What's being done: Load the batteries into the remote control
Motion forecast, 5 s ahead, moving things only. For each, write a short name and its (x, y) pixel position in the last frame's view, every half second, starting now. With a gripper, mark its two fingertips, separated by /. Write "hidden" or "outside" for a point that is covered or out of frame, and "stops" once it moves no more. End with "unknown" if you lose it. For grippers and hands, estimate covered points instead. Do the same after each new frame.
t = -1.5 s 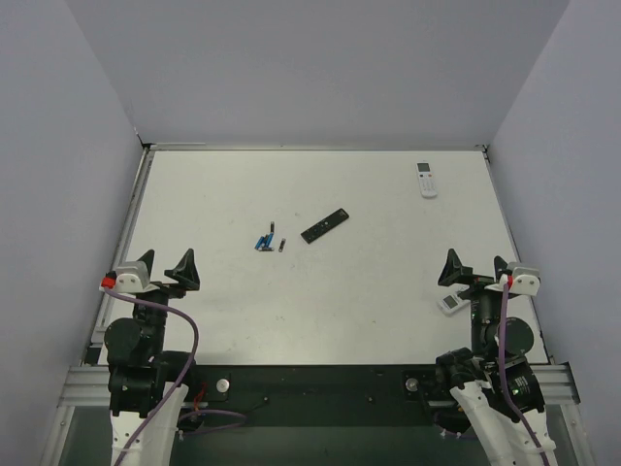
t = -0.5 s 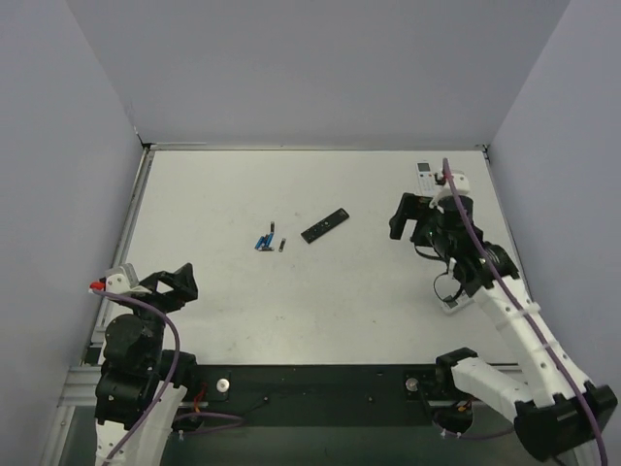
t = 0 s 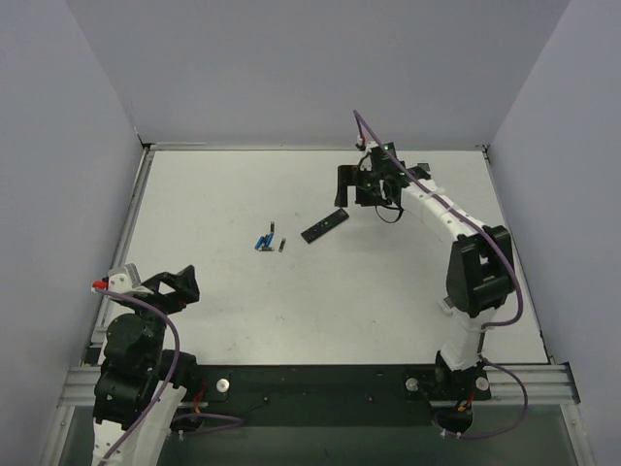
black remote control: (325, 225) (327, 228) (328, 230) (334, 245) (334, 247) (328, 252) (312, 258) (300, 262) (292, 264) (289, 266) (282, 266)
robot's left gripper: (157, 275)/(190, 265) (157, 275)/(189, 265) (157, 275)/(189, 265) (157, 275)/(189, 265) (157, 275)/(189, 265) (175, 269)/(206, 264) (232, 258)/(251, 259) (258, 247)/(273, 255) (273, 243)/(285, 250) (289, 245)/(292, 248) (275, 249)/(281, 246)
robot's right gripper: (335, 205)/(366, 203) (302, 218)/(328, 214) (300, 221)/(326, 217) (321, 251)/(348, 248) (328, 264)/(352, 253) (335, 273)/(346, 267) (324, 279)/(333, 273) (307, 285)/(312, 279) (302, 290)/(304, 284) (301, 291)/(303, 285) (303, 305)/(314, 284)

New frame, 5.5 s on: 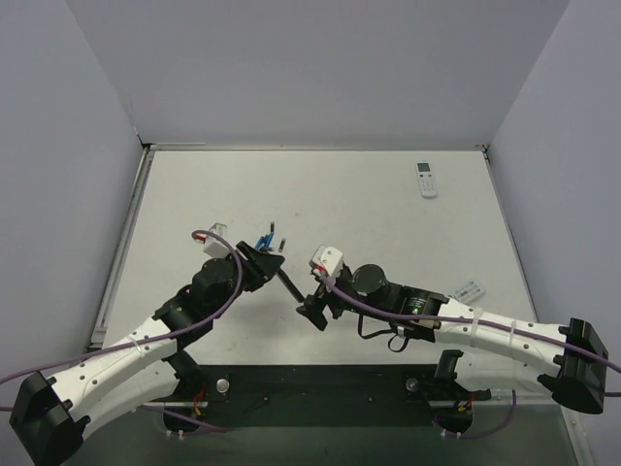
black remote control: (279, 274) (279, 273) (283, 268) (299, 252) (294, 250) (289, 253) (286, 258) (283, 260) (265, 265) (262, 273) (261, 273)
black battery cover: hidden hidden hidden (316, 269) (307, 270) (303, 274) (301, 278) (299, 280) (282, 282) (279, 290) (277, 290)
robot's left gripper: (272, 262)/(281, 256) (272, 263)/(281, 257) (266, 261)/(280, 253) (259, 246)/(276, 250) (278, 239)/(286, 251) (286, 239)/(289, 250) (288, 240)/(290, 247) (285, 243)/(286, 245) (262, 249)/(264, 248) (256, 257)/(259, 256) (255, 257)/(258, 255)
robot's right gripper: (297, 308)/(314, 279) (293, 302)/(305, 283) (294, 292)/(298, 287) (310, 273)/(314, 269) (303, 281)/(304, 278) (299, 285)/(299, 282) (297, 288)/(298, 286) (297, 292)/(297, 285) (294, 297)/(310, 270) (273, 297)/(291, 265) (262, 295)/(278, 268)

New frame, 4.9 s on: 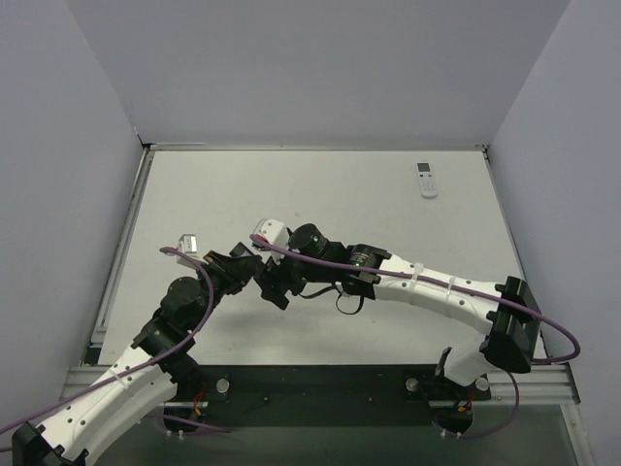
black remote control: (261, 273) (260, 272) (260, 269) (258, 263) (222, 237) (224, 238) (233, 245) (233, 258) (230, 267) stops
black battery cover: (278, 290) (277, 289) (278, 286) (278, 284) (298, 306) (349, 280) (360, 277) stops
robot's left gripper: (255, 257)/(258, 255) (255, 257)/(258, 255) (253, 253)/(256, 251) (253, 249)/(255, 247) (204, 220)/(206, 217) (220, 225)/(222, 223) (235, 231)/(238, 231) (236, 244)/(239, 244) (233, 255)/(236, 255) stops
robot's right gripper: (263, 295)/(279, 267) (267, 288)/(274, 275) (267, 288)/(275, 275) (267, 285)/(275, 272) (303, 326)/(309, 313) (340, 278)/(351, 272) (358, 274)/(370, 272) (342, 267)/(376, 263) (308, 220)/(336, 223) (290, 228)/(309, 230) (284, 235)/(298, 236)

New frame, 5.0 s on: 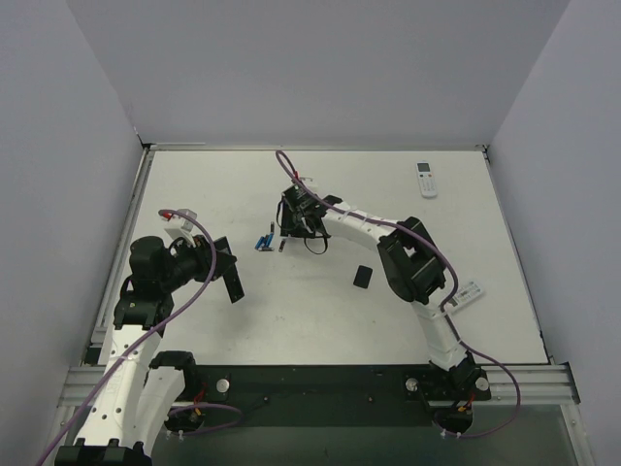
black remote control: (229, 270) (229, 268) (227, 266) (227, 266) (234, 270) (246, 271) (259, 272) (268, 273) stops
small black battery: (282, 245) (282, 245) (286, 247) (311, 268) (327, 277) (319, 277) (300, 280) (286, 284) (283, 286) stops
robot's left gripper: (230, 256)/(234, 256) (230, 255)/(234, 255) (230, 254)/(234, 254) (228, 252)/(231, 253) (234, 255)/(237, 255) (257, 260)/(258, 260) (270, 258)/(272, 258) stops
robot's right gripper: (284, 235)/(297, 236) (278, 238)/(288, 238) (281, 242)/(286, 241) (308, 261)/(311, 260) (327, 281)/(331, 279) (312, 260)/(315, 258) (287, 274)/(290, 271) (283, 279)/(285, 276) (279, 281)/(282, 278) stops

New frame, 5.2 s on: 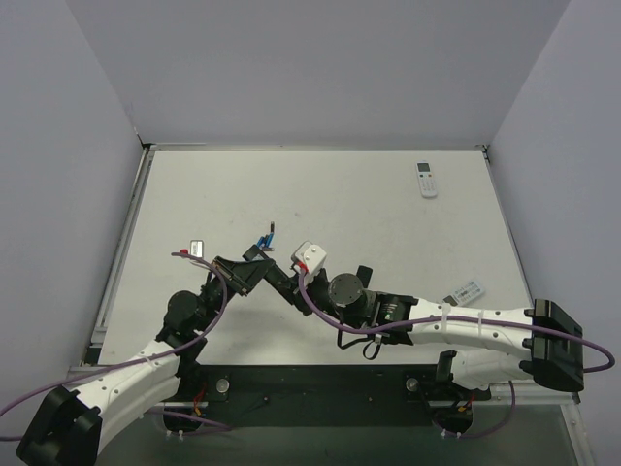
robot's right gripper: (279, 286)/(281, 282) (277, 286)/(281, 281) (277, 286)/(282, 280) (276, 288)/(284, 279) (277, 284)/(288, 271) (286, 274)/(298, 259) (287, 290)/(292, 283) (281, 290)/(285, 284) stops

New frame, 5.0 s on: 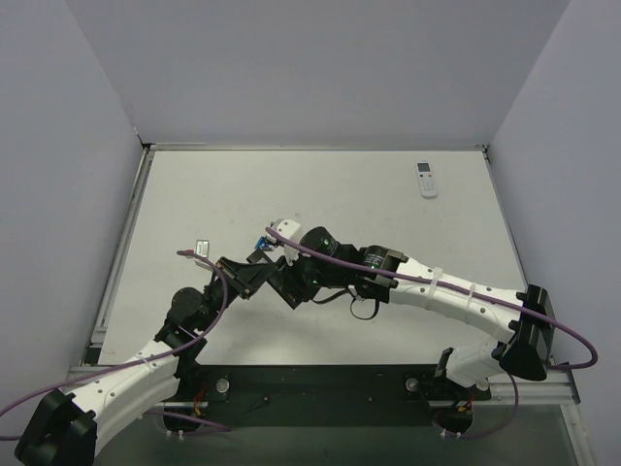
black remote control: (275, 279) (272, 277) (269, 274) (268, 273) (271, 277) (268, 275) (250, 282) (236, 287) (231, 289) stops
small black battery: (291, 297) (288, 295) (286, 293) (284, 291) (286, 296) (282, 293) (263, 301) (249, 307) stops
robot's left gripper: (275, 264)/(276, 263) (272, 262)/(273, 260) (269, 258)/(270, 256) (269, 258)/(270, 257) (273, 263)/(274, 262) (271, 258)/(272, 258) (246, 268)/(250, 267) (233, 274)/(237, 273) (227, 275)/(232, 274) stops
robot's right gripper: (283, 290)/(285, 287) (281, 288)/(283, 286) (281, 287)/(283, 284) (281, 287)/(283, 285) (284, 294)/(285, 292) (284, 294)/(293, 282) (292, 250)/(315, 233) (275, 263)/(289, 246) (261, 255)/(272, 240) (263, 255)/(270, 247) (265, 255)/(268, 251)

